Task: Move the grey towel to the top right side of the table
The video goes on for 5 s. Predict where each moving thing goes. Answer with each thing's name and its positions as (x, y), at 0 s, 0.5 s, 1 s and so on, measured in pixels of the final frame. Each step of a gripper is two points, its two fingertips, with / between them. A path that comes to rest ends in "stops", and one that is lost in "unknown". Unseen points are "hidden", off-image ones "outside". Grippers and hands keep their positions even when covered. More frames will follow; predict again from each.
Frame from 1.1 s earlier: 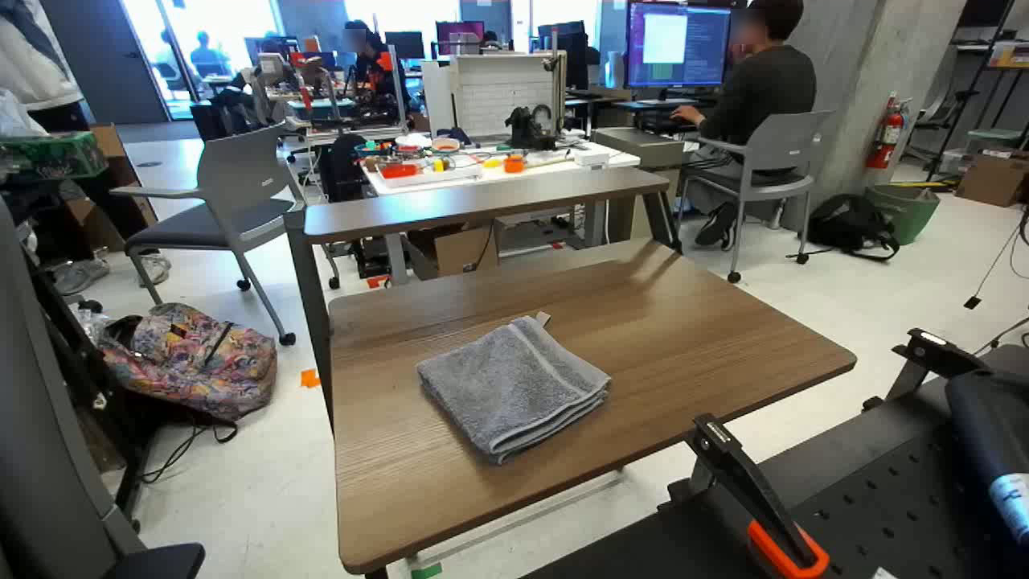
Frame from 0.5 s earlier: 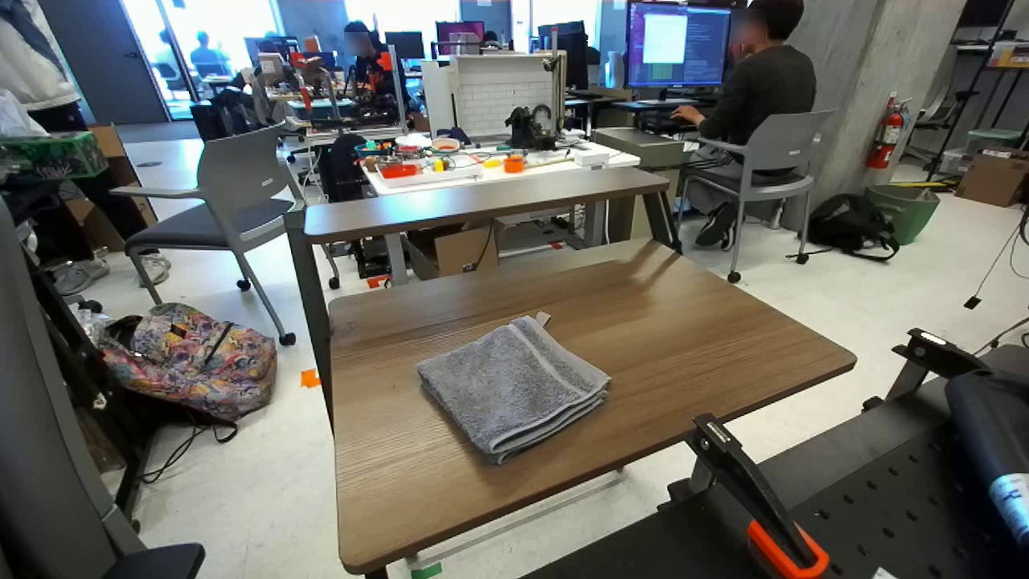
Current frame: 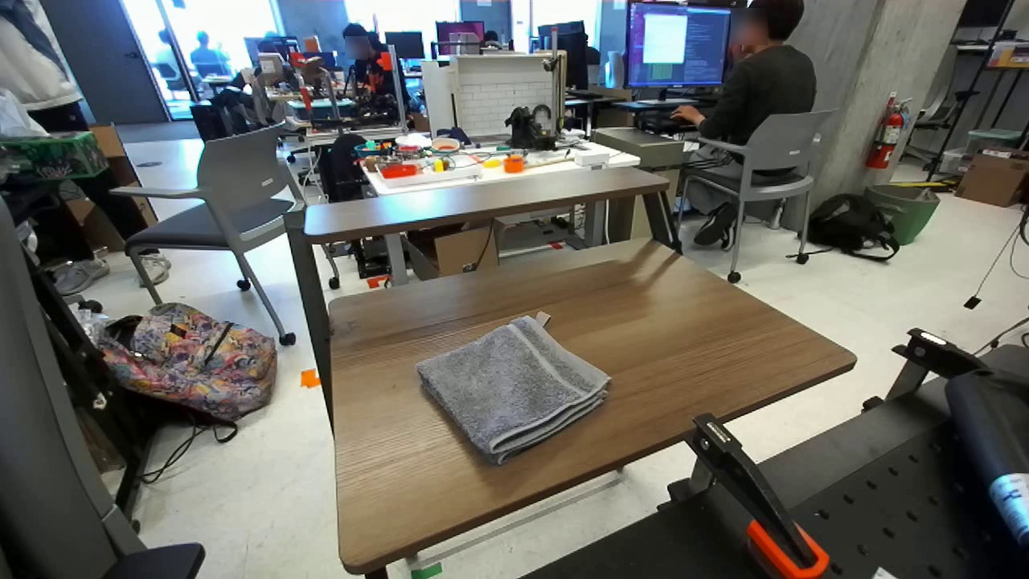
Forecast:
folded grey towel: (513, 384) (513, 384) (513, 384) (513, 384) (513, 384) (513, 384) (513, 384) (513, 384) (513, 384) (525, 378) (551, 363)
gripper: outside outside outside/(973, 26) (758, 146)/(628, 130) (703, 173)/(589, 155) (700, 186)/(585, 168) (616, 259)/(518, 239) (565, 323)/(484, 305) (549, 361)/(477, 345) (556, 372)/(490, 357) (573, 362)/(511, 350)

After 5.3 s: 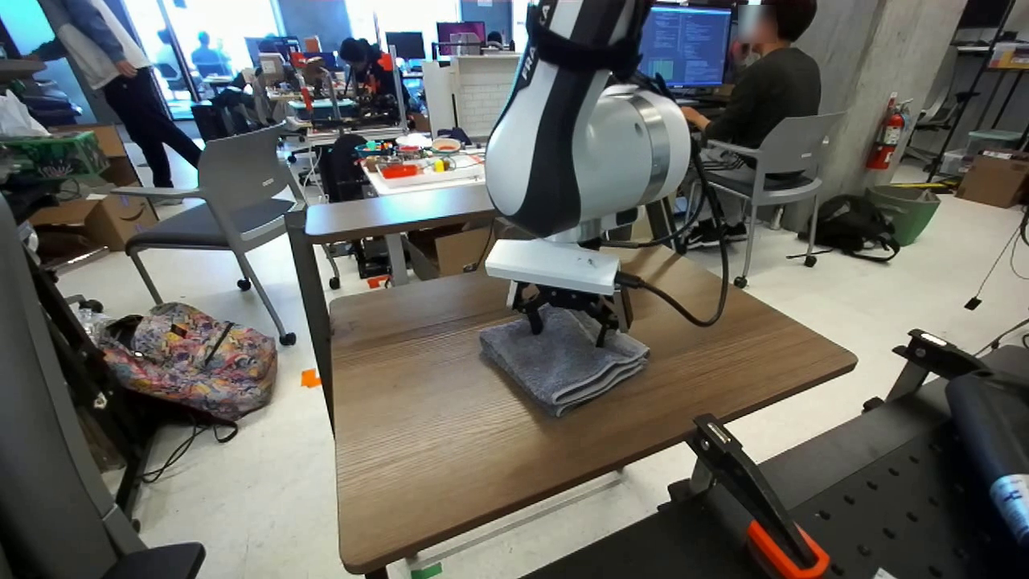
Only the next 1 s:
folded grey towel: (564, 355) (604, 322) (640, 298)
gripper: (598, 349)/(538, 339) (637, 315)/(583, 302) (670, 301)/(622, 284)

